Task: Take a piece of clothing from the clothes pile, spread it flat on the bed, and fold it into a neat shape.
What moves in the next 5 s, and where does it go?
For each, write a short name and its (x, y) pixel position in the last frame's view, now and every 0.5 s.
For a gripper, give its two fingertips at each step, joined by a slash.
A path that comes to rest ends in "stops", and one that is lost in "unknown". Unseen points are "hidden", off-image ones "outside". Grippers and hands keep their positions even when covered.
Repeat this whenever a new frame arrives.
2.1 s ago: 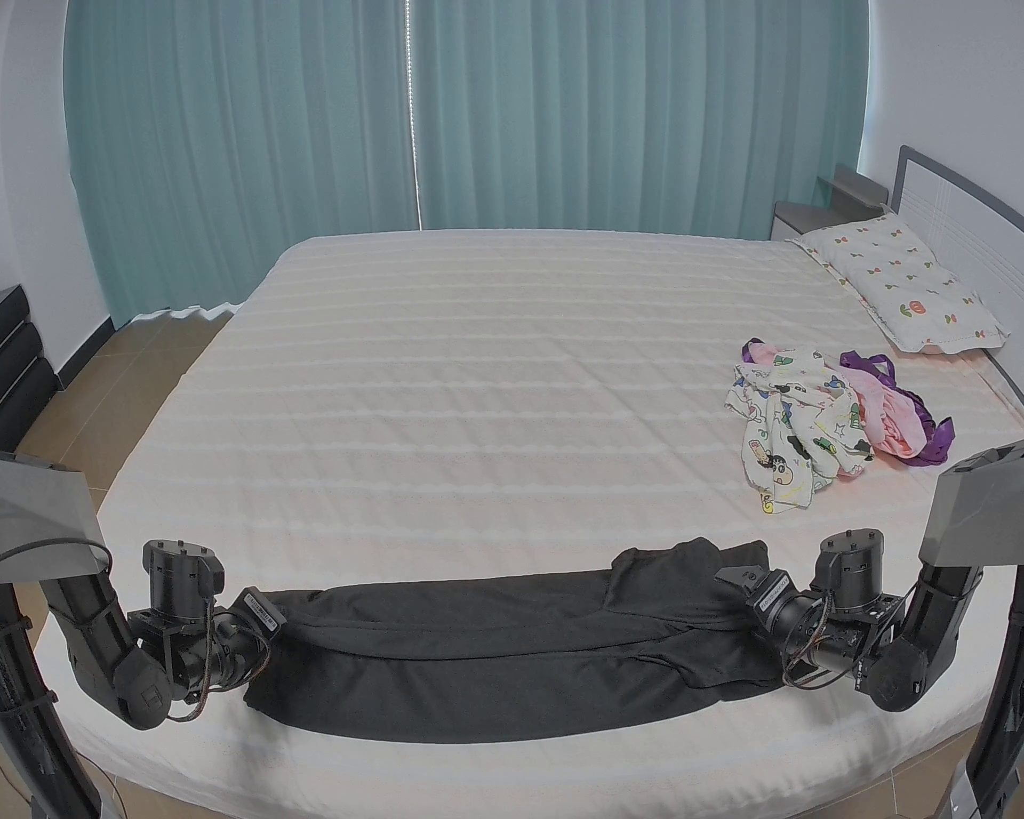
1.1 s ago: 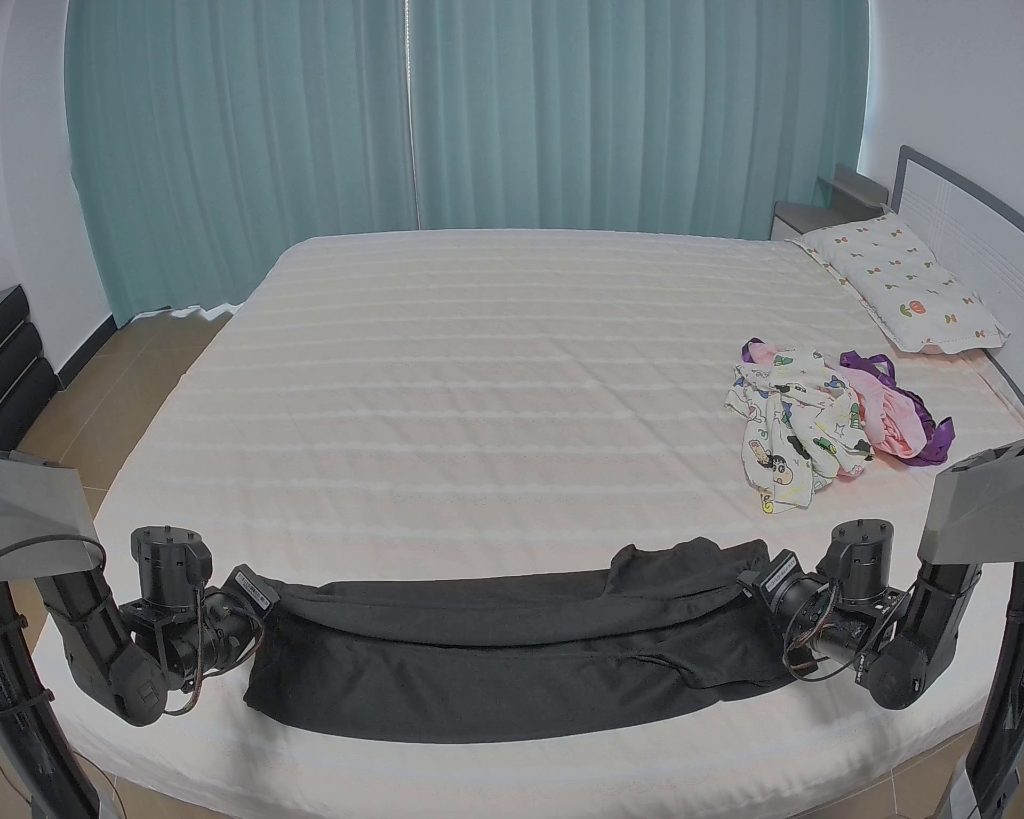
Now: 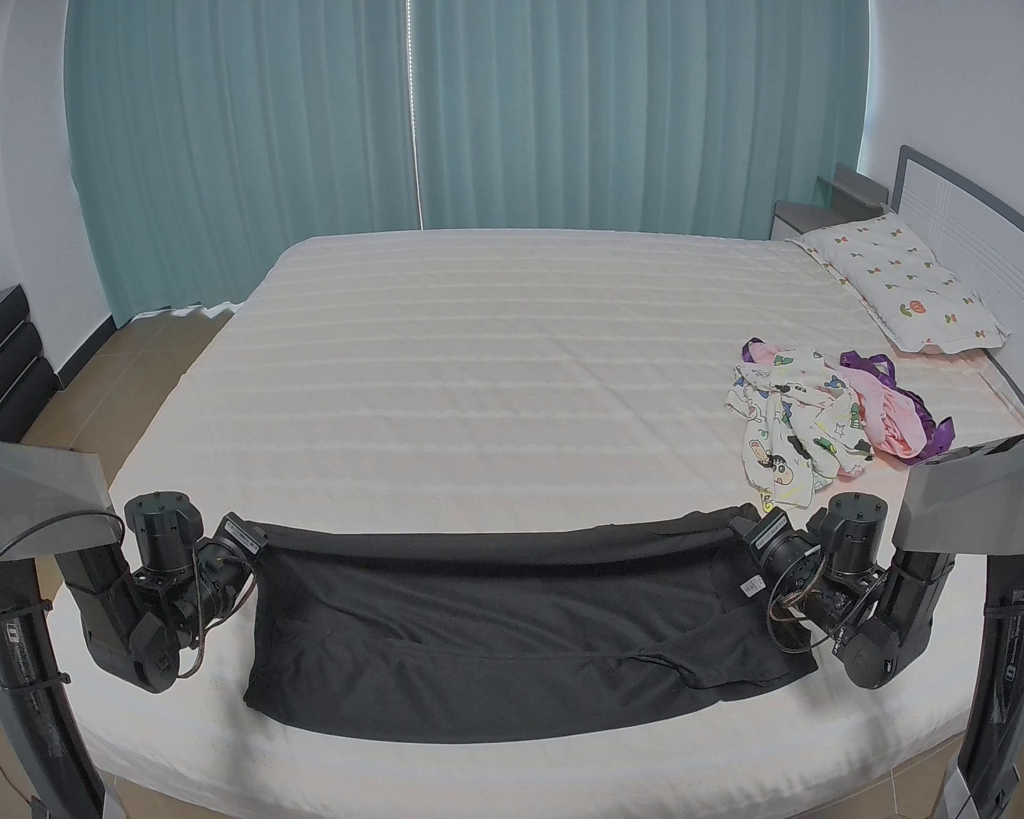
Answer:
robot's left gripper: (258, 535)/(260, 532) (265, 606)/(267, 604) (273, 648)/(278, 644) (243, 661)/(283, 617) (240, 643)/(263, 587) (237, 643)/(259, 586) (239, 646)/(261, 590) (230, 621)/(253, 566) (235, 593)/(271, 547) (240, 577)/(280, 535) (263, 565)/(265, 563)
robot's right gripper: (739, 517)/(741, 520) (746, 568)/(748, 570) (751, 597)/(757, 605) (765, 534)/(795, 580) (713, 549)/(758, 581) (687, 566)/(724, 578) (727, 599)/(730, 600) (716, 577)/(764, 598) (732, 575)/(777, 604) (742, 573)/(785, 605) (764, 536)/(803, 572)

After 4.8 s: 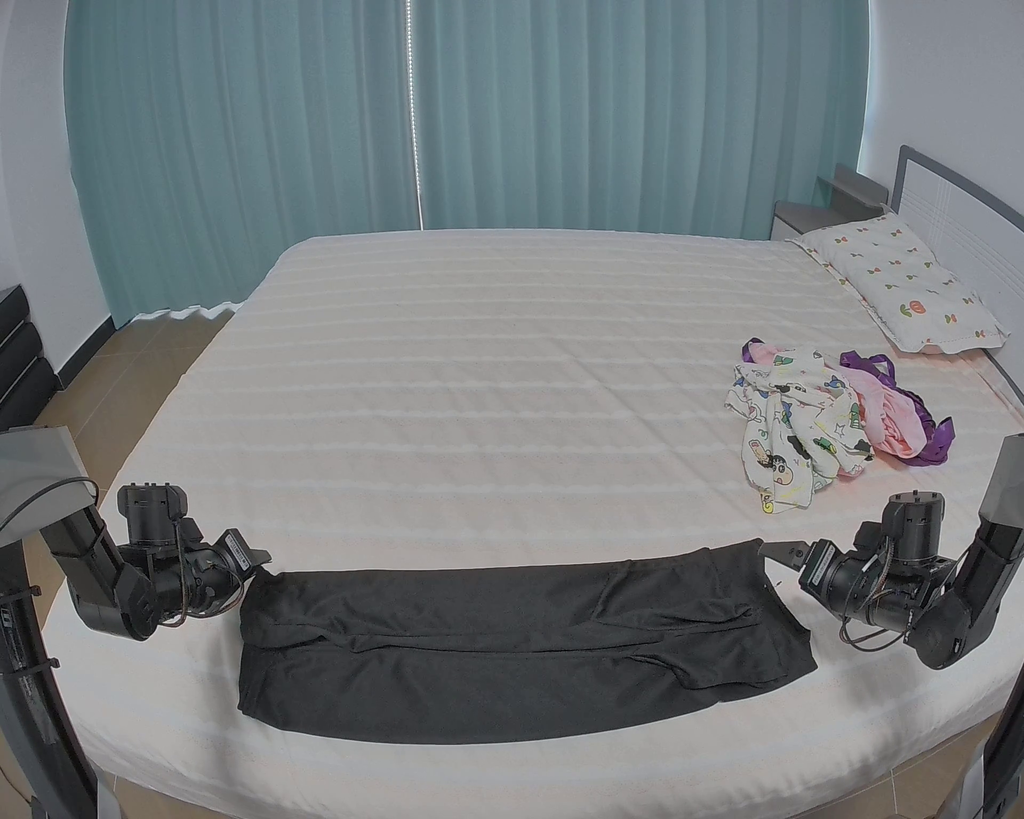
robot's left gripper: (260, 566)/(269, 557) (255, 563)/(258, 560) (253, 560)/(255, 558) (247, 556)/(249, 553) (240, 549)/(242, 546) (233, 579)/(257, 540) (231, 586)/(260, 535) (231, 589)/(260, 537) (231, 589)/(260, 537) (230, 589)/(259, 538) (237, 579)/(268, 532)
robot's right gripper: (764, 545)/(804, 581) (754, 530)/(793, 567) (740, 529)/(770, 562) (756, 528)/(758, 530) (750, 506)/(752, 508) (743, 505)/(760, 531) (709, 524)/(753, 550) (689, 574)/(732, 581) (734, 586)/(737, 587) (719, 574)/(761, 586) (750, 567)/(786, 605)

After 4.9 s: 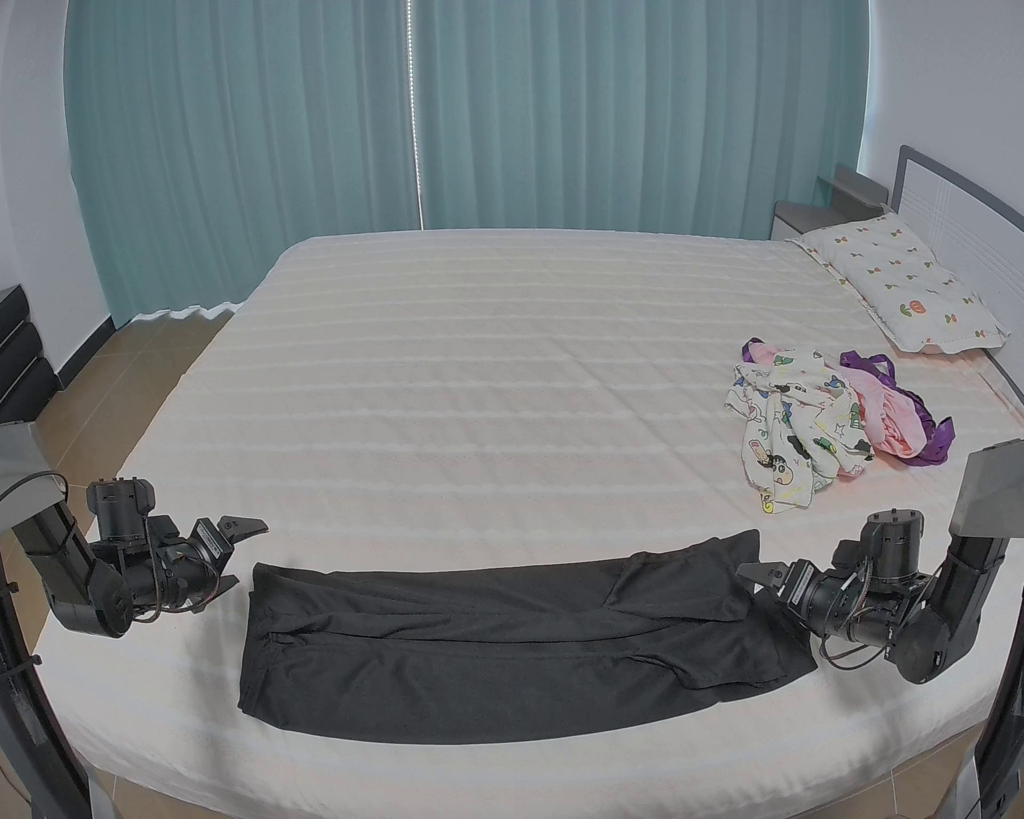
robot's left gripper: (237, 578)/(266, 527) (252, 588)/(291, 548) (267, 572)/(269, 570) (264, 570)/(266, 568) (246, 589)/(280, 547) (253, 596)/(277, 542) (252, 596)/(276, 543) (252, 596)/(276, 542) (252, 596)/(276, 542) (242, 582)/(266, 528) (222, 583)/(262, 542)
robot's right gripper: (742, 566)/(781, 599) (767, 575)/(798, 616) (768, 585)/(799, 626) (767, 589)/(798, 629) (763, 587)/(791, 632) (735, 587)/(761, 637) (717, 566)/(739, 618) (736, 591)/(738, 594) (744, 594)/(747, 599) (742, 576)/(770, 628) (752, 579)/(780, 631)

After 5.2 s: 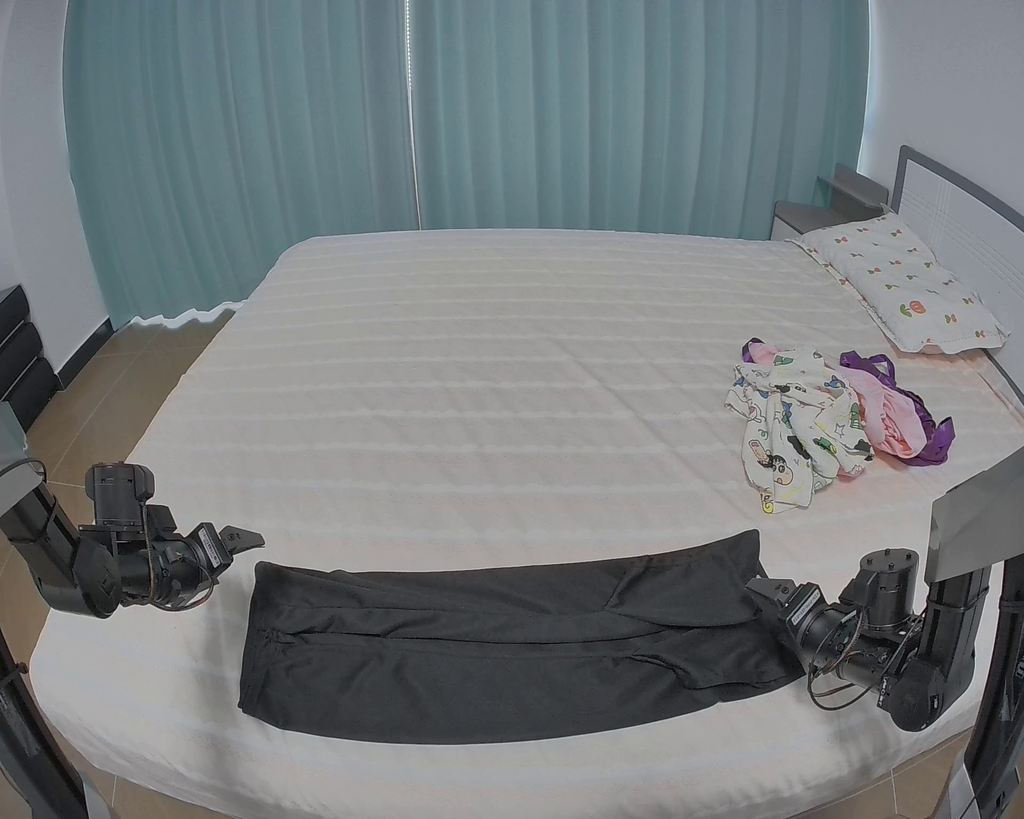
black shirt: (528, 645) (528, 645) (528, 645) (528, 645) (527, 645) (526, 645) (508, 643) (463, 641) (425, 642) (439, 646) (423, 646)
robot's left gripper: (217, 579)/(262, 541) (215, 583)/(266, 556) (231, 601)/(283, 590) (245, 621)/(296, 618) (257, 625)/(307, 624) (287, 634)/(291, 634) (252, 619)/(256, 618) (206, 600)/(209, 599) (153, 581)/(156, 579) (203, 586)/(206, 583) (283, 596)/(288, 593)

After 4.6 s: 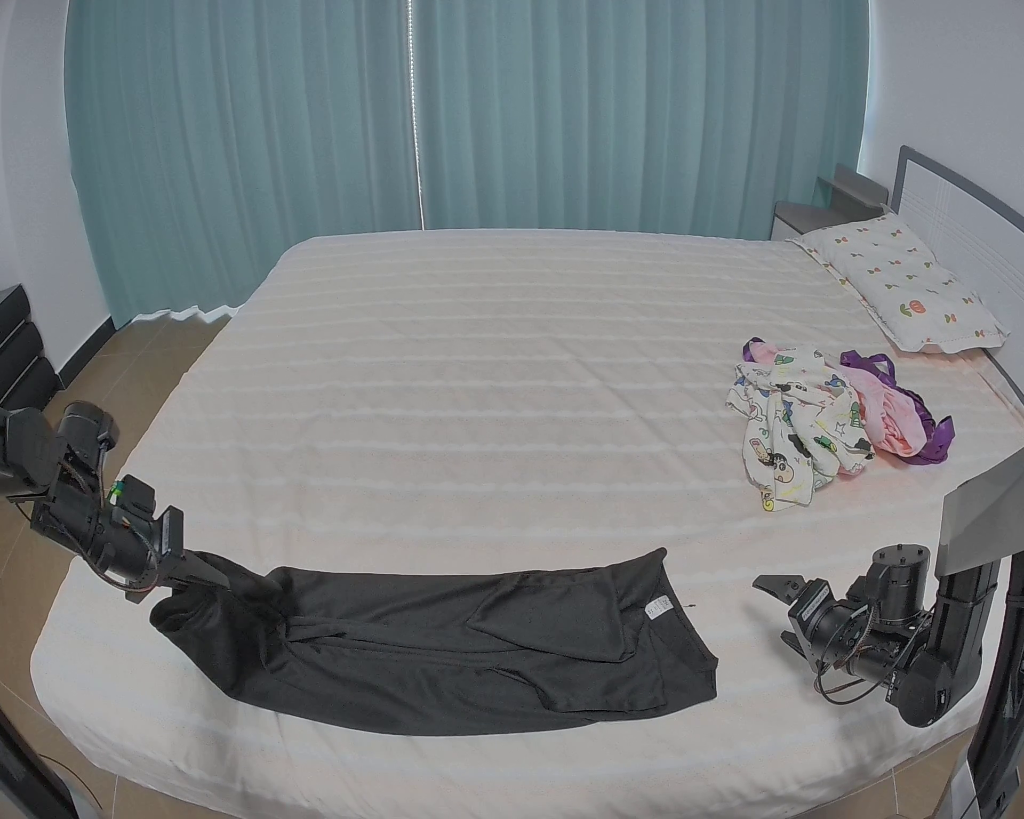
black shirt: (442, 646) (418, 646) (395, 646) (374, 648) (366, 652) (364, 645) (367, 628) (397, 627) (470, 630) (505, 626) (511, 625)
robot's left gripper: (222, 588)/(226, 585) (298, 593)/(303, 590) (367, 583)/(373, 579) (424, 579)/(430, 575) (424, 604)/(498, 551) (376, 616)/(440, 551) (305, 631)/(340, 558) (270, 624)/(293, 548) (272, 631)/(295, 560) stops
robot's right gripper: (760, 578)/(785, 630) (759, 577)/(785, 629) (758, 577)/(784, 629) (757, 579)/(783, 631) (754, 581)/(781, 633) (750, 585)/(777, 636) (737, 589)/(766, 639) (667, 575)/(705, 619) (583, 556)/(636, 599) (580, 558)/(637, 596) (609, 548)/(615, 552)

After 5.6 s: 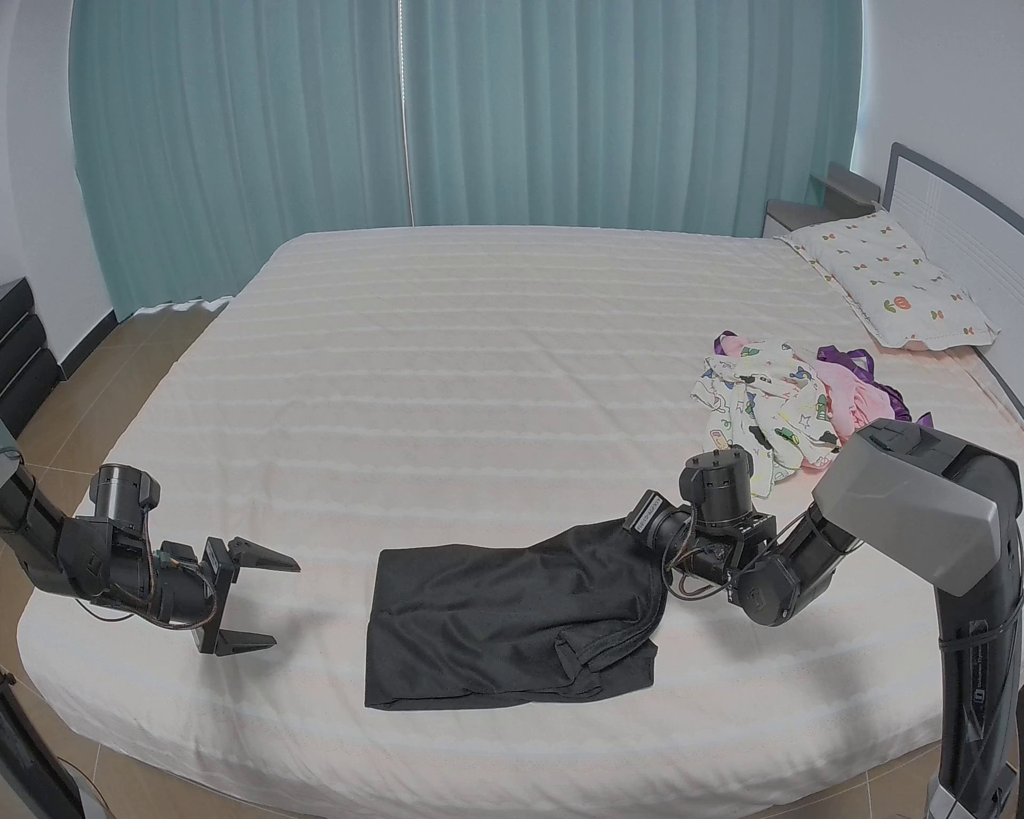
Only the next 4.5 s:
robot's right gripper: (632, 513)/(635, 515) (631, 498)/(675, 539) (648, 518)/(701, 558) (571, 593)/(638, 620) (543, 626)/(613, 648) (532, 632)/(603, 653) (588, 640)/(592, 642) (647, 662)/(652, 663) (683, 668)/(687, 668) (694, 687)/(699, 687)

